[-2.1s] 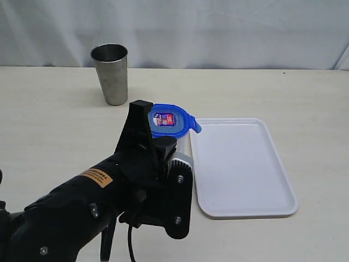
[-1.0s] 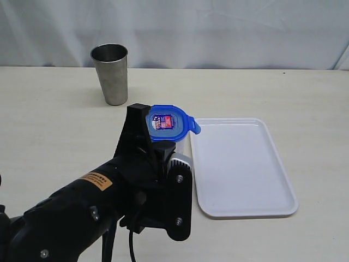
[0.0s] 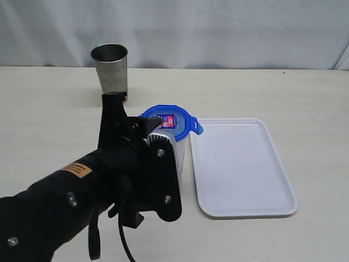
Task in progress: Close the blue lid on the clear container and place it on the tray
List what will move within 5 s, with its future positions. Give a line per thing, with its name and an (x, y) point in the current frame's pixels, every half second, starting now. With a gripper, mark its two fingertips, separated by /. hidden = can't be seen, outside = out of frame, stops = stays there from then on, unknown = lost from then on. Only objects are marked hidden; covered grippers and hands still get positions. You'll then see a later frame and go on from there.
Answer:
robot's left gripper: (157, 118)/(162, 156) (106, 98)/(106, 98) (58, 63)/(58, 63) (64, 48)/(64, 48) (103, 123)/(103, 123) (121, 127)/(121, 127) (132, 149)/(132, 149) (132, 132)/(132, 132) (133, 136)/(133, 136) (134, 132)/(134, 132) (140, 134)/(140, 134)
robot's right gripper: outside outside outside outside outside (253, 66)/(255, 65) (207, 101)/(208, 101) (245, 84)/(245, 83) (213, 91)/(213, 90) (196, 105)/(197, 104) (196, 106)/(197, 105)

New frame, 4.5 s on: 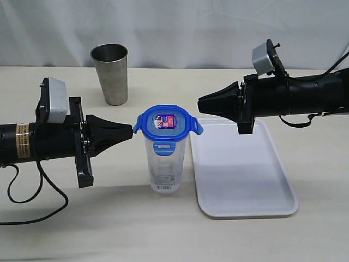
robot's left gripper: (134, 132)/(134, 132) (140, 134)/(140, 134) (140, 133)/(140, 133) (140, 133)/(140, 133) (138, 127)/(138, 127) stops
robot's right gripper: (196, 105)/(197, 104) (196, 106)/(197, 105) (197, 116)/(198, 115) (197, 124)/(197, 123) (197, 124)/(197, 123) (198, 122)/(198, 120) (200, 124)/(200, 123) (193, 131)/(194, 130) (197, 128)/(198, 126) stops

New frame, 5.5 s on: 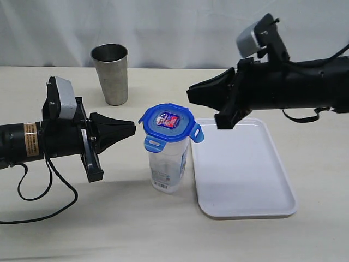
robot's left gripper: (136, 128)/(136, 128) (136, 128)/(136, 128) (135, 126)/(135, 126) (137, 142)/(137, 142) (137, 137)/(145, 168) (153, 132)/(165, 175) (166, 135)/(177, 174) (175, 133)/(187, 173) (174, 133)/(188, 170) (172, 132)/(188, 166) (173, 131)/(189, 164)
robot's right gripper: (184, 95)/(185, 94) (162, 122)/(163, 121) (165, 126)/(166, 125) stops

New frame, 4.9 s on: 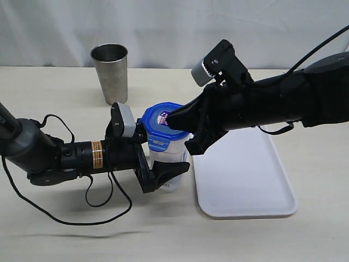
blue clip lid: (168, 123) (167, 119) (161, 116) (160, 116) (159, 115) (159, 115) (158, 113) (157, 111) (156, 110) (158, 113) (160, 116)
clear plastic container: (167, 156) (167, 152) (162, 148) (160, 147) (160, 147) (160, 147) (159, 146) (158, 144) (157, 143) (159, 146) (160, 148)
robot's left gripper: (173, 131)/(189, 164) (175, 135)/(188, 161) (168, 131)/(180, 157) (168, 132)/(180, 158) (168, 132)/(180, 158) (168, 132)/(180, 158) (167, 130)/(180, 156) (166, 129)/(179, 154) (163, 127)/(177, 151) (164, 127)/(178, 152) (169, 133)/(180, 160)
robot's right gripper: (167, 125)/(168, 124) (167, 123)/(168, 122) (220, 29)/(241, 19) (160, 85)/(177, 67) (150, 133)/(162, 108) (149, 134)/(158, 110) (149, 139)/(152, 115) (149, 140)/(150, 118) (152, 134)/(152, 113) (147, 136)/(150, 109) (138, 113)/(157, 95)

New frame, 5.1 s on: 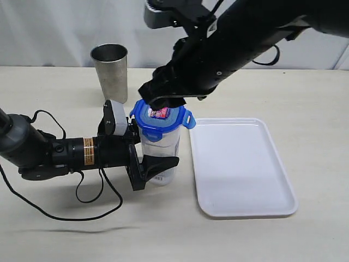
blue clip lid: (160, 116) (160, 115) (156, 112) (145, 107) (142, 110) (150, 121) (152, 129) (154, 137) (155, 140) (154, 138) (160, 134)
clear plastic container: (160, 149) (160, 148) (158, 146) (151, 139) (151, 138) (155, 142) (155, 144) (154, 147) (154, 147) (154, 146) (156, 144)
robot's left gripper: (169, 133)/(180, 160) (169, 133)/(180, 160) (167, 131)/(179, 157) (161, 125)/(175, 149) (158, 123)/(172, 147) (170, 130)/(178, 163) (170, 130)/(177, 165) (171, 130)/(177, 166) (172, 133)/(177, 170) (171, 133)/(177, 168) (169, 129)/(176, 164)
robot's right gripper: (151, 101)/(174, 92) (173, 121)/(193, 120) (166, 121)/(185, 121) (147, 122)/(165, 124) (144, 124)/(159, 127) (173, 129)/(191, 120) (160, 103)/(179, 83) (162, 134)/(175, 114) (159, 143)/(168, 129) (163, 134)/(172, 125) (169, 127)/(179, 121)

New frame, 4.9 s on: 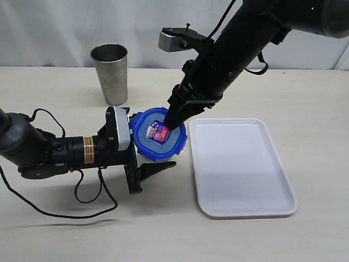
blue clip lid: (158, 134) (167, 137) (177, 140) (186, 144) (186, 146) (186, 149) (186, 153) (180, 170) (168, 156) (168, 126) (168, 108)
clear plastic container: (156, 143) (158, 146) (160, 148) (162, 151) (161, 153) (160, 155) (159, 158) (157, 163) (154, 155) (158, 144) (161, 138)
robot's left gripper: (169, 129)/(176, 164) (169, 128)/(176, 163) (169, 131)/(177, 165) (172, 135)/(177, 171) (172, 135)/(177, 171) (173, 136)/(177, 173) (173, 139)/(176, 176) (173, 142)/(173, 187) (172, 134)/(177, 169) (169, 129)/(179, 159) (185, 106)/(196, 133)
robot's right gripper: (169, 128)/(178, 121) (179, 129)/(188, 123) (197, 107)/(204, 92) (165, 123)/(156, 98) (179, 131)/(169, 110) (177, 139)/(168, 120) (176, 147)/(165, 130) (175, 168)/(166, 155) (156, 118)/(155, 106) (165, 69)/(173, 61) (227, 32)/(229, 32)

